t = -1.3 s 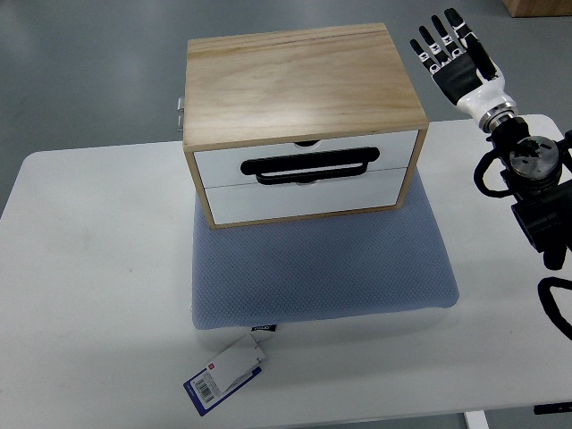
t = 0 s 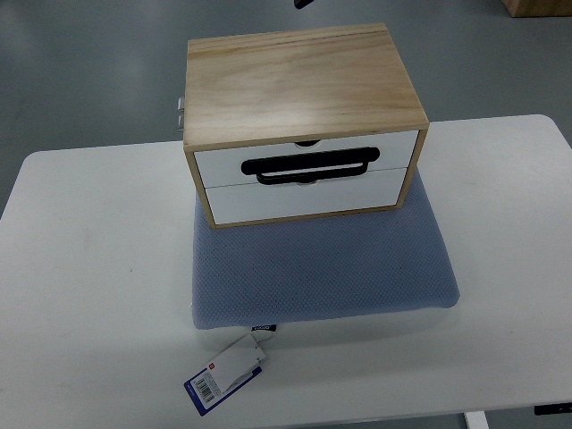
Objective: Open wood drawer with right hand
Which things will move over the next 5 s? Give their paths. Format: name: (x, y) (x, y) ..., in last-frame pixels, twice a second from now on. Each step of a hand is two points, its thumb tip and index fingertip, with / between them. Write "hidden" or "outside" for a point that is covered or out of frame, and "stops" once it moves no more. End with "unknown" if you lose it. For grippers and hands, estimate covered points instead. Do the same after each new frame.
white-fronted wooden drawer with black handle: (307, 154) (307, 154) (307, 154) (307, 154) (307, 154) (307, 154) (309, 167) (315, 180) (317, 189) stops
black and white robot hand: outside (275, 160)/(241, 105) (273, 199)/(241, 147) (297, 208)/(267, 161) (321, 215)/(293, 164) (335, 223)/(304, 175) (342, 248)/(303, 207) (356, 263)/(308, 223) (377, 274)/(322, 238) (346, 180)/(289, 131) (321, 105)/(262, 46)

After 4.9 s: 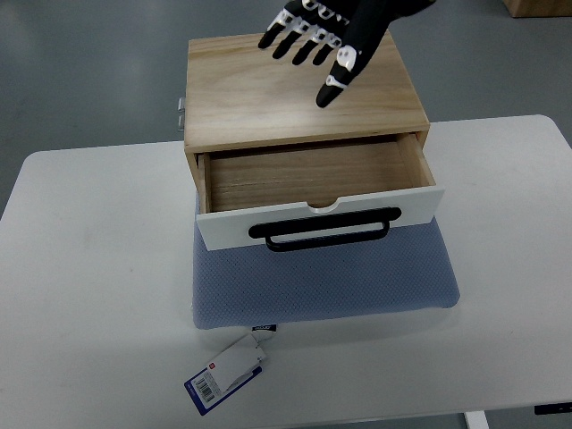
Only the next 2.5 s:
black and white robot hand: (321, 105)/(262, 46) outside outside (508, 32)/(494, 5) (498, 36)/(484, 8) (502, 32)/(489, 0)

